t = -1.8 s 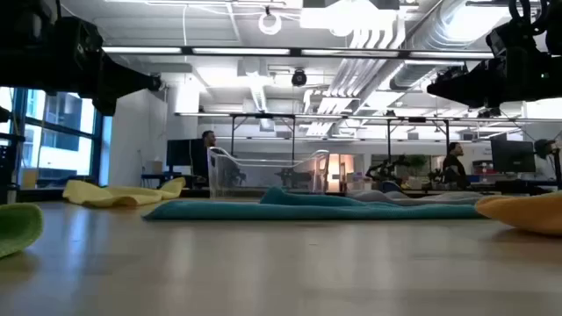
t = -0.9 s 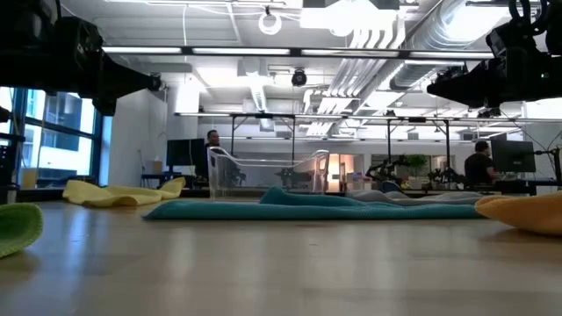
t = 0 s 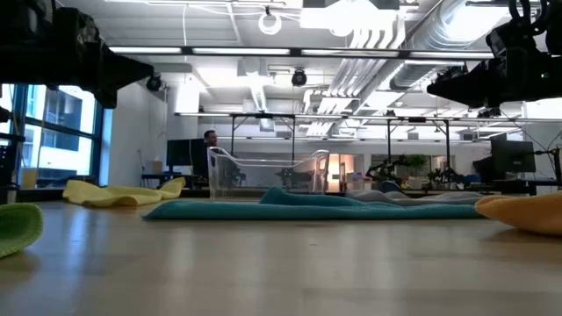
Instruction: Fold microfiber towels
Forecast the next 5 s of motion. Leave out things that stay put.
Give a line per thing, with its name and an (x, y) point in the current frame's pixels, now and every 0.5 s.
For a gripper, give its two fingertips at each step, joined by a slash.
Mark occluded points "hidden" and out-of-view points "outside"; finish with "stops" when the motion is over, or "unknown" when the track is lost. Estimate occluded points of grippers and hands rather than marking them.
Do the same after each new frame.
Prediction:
teal microfiber towel: (311, 208) (311, 208) (311, 208) (311, 208) (311, 208) (311, 208) (311, 208) (311, 208) (311, 208) (313, 197) (310, 184)
robot's left gripper: (154, 70)/(154, 70) (163, 65)/(163, 64) (207, 94)/(207, 94) (246, 103)/(246, 103) (260, 114)/(260, 110) (259, 136)/(261, 130) (280, 182)/(291, 179) (278, 196)/(285, 194) (282, 195)/(283, 195) (285, 180)/(285, 180) (286, 131)/(286, 131)

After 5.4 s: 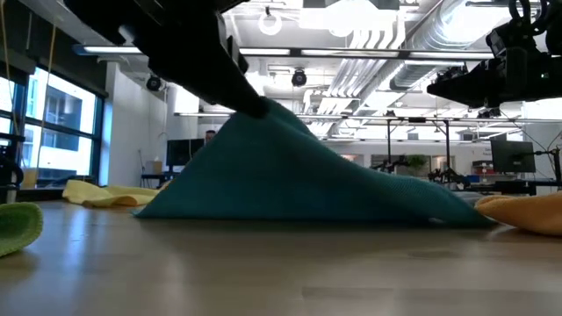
teal microfiber towel: (291, 180) (312, 220) (312, 220) (319, 218) (319, 213) (313, 212) (313, 212) (319, 212) (323, 212) stops
robot's left gripper: (266, 119)/(266, 119) (211, 127)/(203, 121) (188, 198)/(188, 198) (207, 213)/(207, 213) (221, 204)/(221, 204) (208, 180)/(208, 180) (196, 203)/(196, 203) (207, 205)/(207, 205) (216, 199)/(216, 199) (219, 200)/(219, 200) (234, 182)/(234, 182)
robot's right gripper: (426, 91)/(426, 91) (426, 89)/(426, 89) (422, 88)/(422, 88) (413, 106)/(413, 106) (390, 99)/(390, 99) (349, 143)/(349, 143) (343, 199)/(343, 199) (368, 209)/(368, 209) (372, 205)/(372, 205) (350, 194)/(350, 194) (364, 207)/(364, 207)

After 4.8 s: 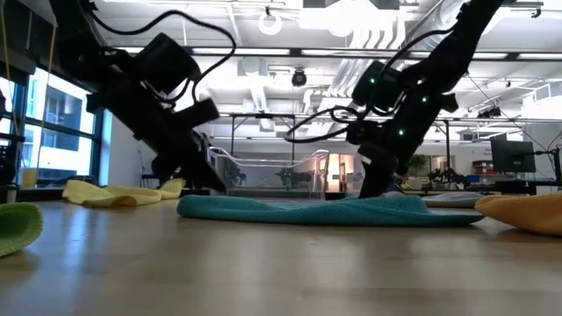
teal microfiber towel: (324, 212) (332, 211) (332, 211) (336, 211) (339, 211) (334, 210) (330, 210) (327, 210) (323, 210) (319, 208) (318, 206)
robot's left gripper: (226, 188)/(226, 188) (239, 179)/(239, 179) (228, 187)/(230, 177) (237, 210)/(239, 199) (244, 201)/(244, 190) (235, 209)/(235, 203) (224, 176)/(222, 171) (222, 159)/(219, 152) (224, 186)/(225, 177) (234, 195)/(233, 182) (241, 177)/(240, 176)
robot's right gripper: (360, 207)/(360, 207) (361, 205)/(361, 205) (354, 201)/(354, 201) (351, 200)/(351, 200) (350, 198)/(350, 198) (372, 209)/(372, 209) (380, 207)/(380, 207) (380, 179)/(380, 179) (371, 172)/(371, 172) (372, 174)/(372, 174) (370, 169)/(370, 169)

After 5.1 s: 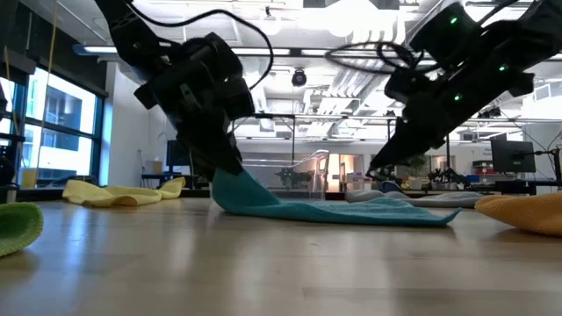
teal microfiber towel: (318, 205) (306, 198) (294, 199) (286, 199) (284, 180) (270, 168) (260, 181) (262, 194) (264, 205) stops
robot's left gripper: (239, 174)/(239, 174) (221, 151)/(221, 150) (207, 154)/(207, 154) (197, 156)/(197, 156) (172, 136)/(172, 136) (143, 118)/(143, 118) (158, 166)/(158, 166) (168, 175)/(169, 175) (150, 176)/(153, 177) (163, 180)/(163, 180) (165, 198)/(168, 196)
robot's right gripper: (371, 166)/(371, 166) (426, 154)/(411, 159) (465, 192)/(436, 186) (466, 235)/(450, 228) (443, 160)/(442, 160) (418, 106)/(418, 106) (371, 144)/(371, 144) (357, 178)/(357, 178) stops

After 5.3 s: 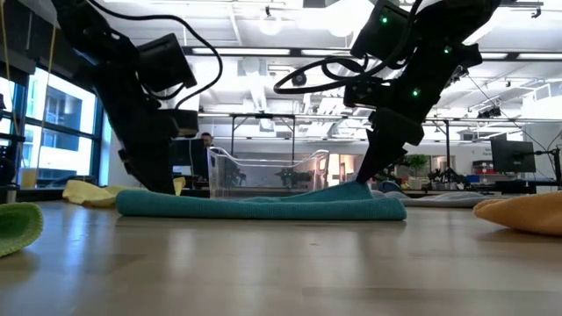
robot's left gripper: (171, 204)/(173, 204) (164, 204)/(164, 204) (163, 195)/(163, 195) (157, 198)/(155, 198) (164, 202)/(163, 202) (162, 201)/(162, 201) (169, 191)/(169, 191) (169, 187)/(169, 187) (170, 187)/(170, 187) (182, 193)/(182, 193) (185, 185)/(187, 187)

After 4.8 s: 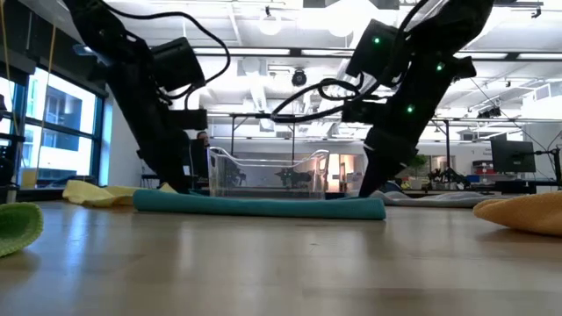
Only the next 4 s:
teal microfiber towel: (259, 207) (259, 207) (267, 207) (282, 206) (286, 207) (285, 210) (283, 212) (278, 214) (267, 214)
robot's left gripper: (185, 192)/(186, 193) (188, 177)/(188, 176) (167, 201)/(167, 201) (187, 208)/(187, 208) (212, 170)/(212, 170) (197, 208)/(197, 208) (198, 203)/(198, 203) (199, 190)/(199, 190) (185, 213)/(185, 213)
robot's right gripper: (362, 196)/(363, 195) (350, 175)/(353, 176) (362, 211)/(362, 211) (372, 187)/(372, 187) (332, 182)/(333, 182) (354, 214)/(354, 214) (367, 189)/(367, 189) (328, 195)/(329, 195) (308, 204)/(308, 204)

